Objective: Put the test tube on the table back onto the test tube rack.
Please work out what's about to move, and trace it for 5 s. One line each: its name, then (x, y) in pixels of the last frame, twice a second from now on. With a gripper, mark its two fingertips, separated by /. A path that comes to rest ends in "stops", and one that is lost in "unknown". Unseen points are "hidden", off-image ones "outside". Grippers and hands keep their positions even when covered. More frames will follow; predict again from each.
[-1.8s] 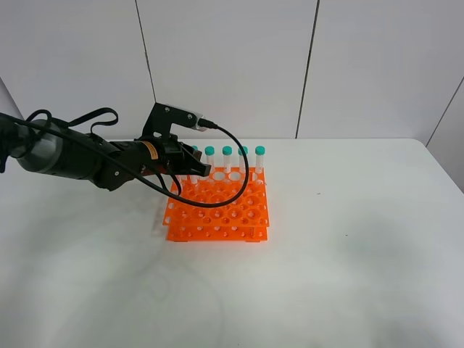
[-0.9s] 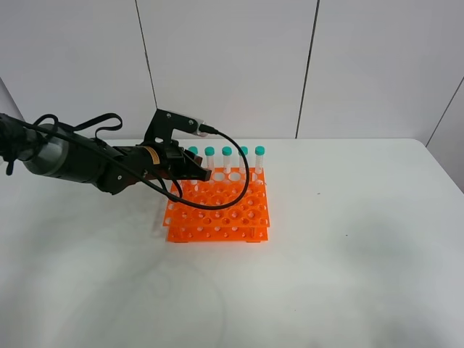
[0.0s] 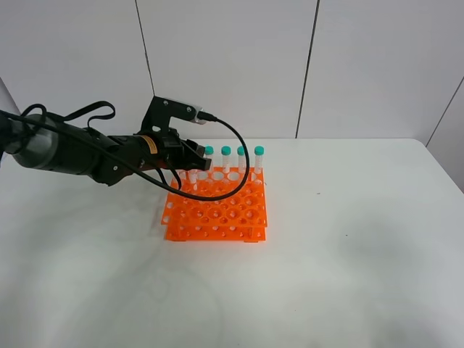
black robot gripper: (180, 151)/(204, 155) (155, 131)/(178, 136) (111, 125)/(128, 138) (62, 146)/(80, 159) (3, 250)/(19, 268) outside outside outside outside outside outside

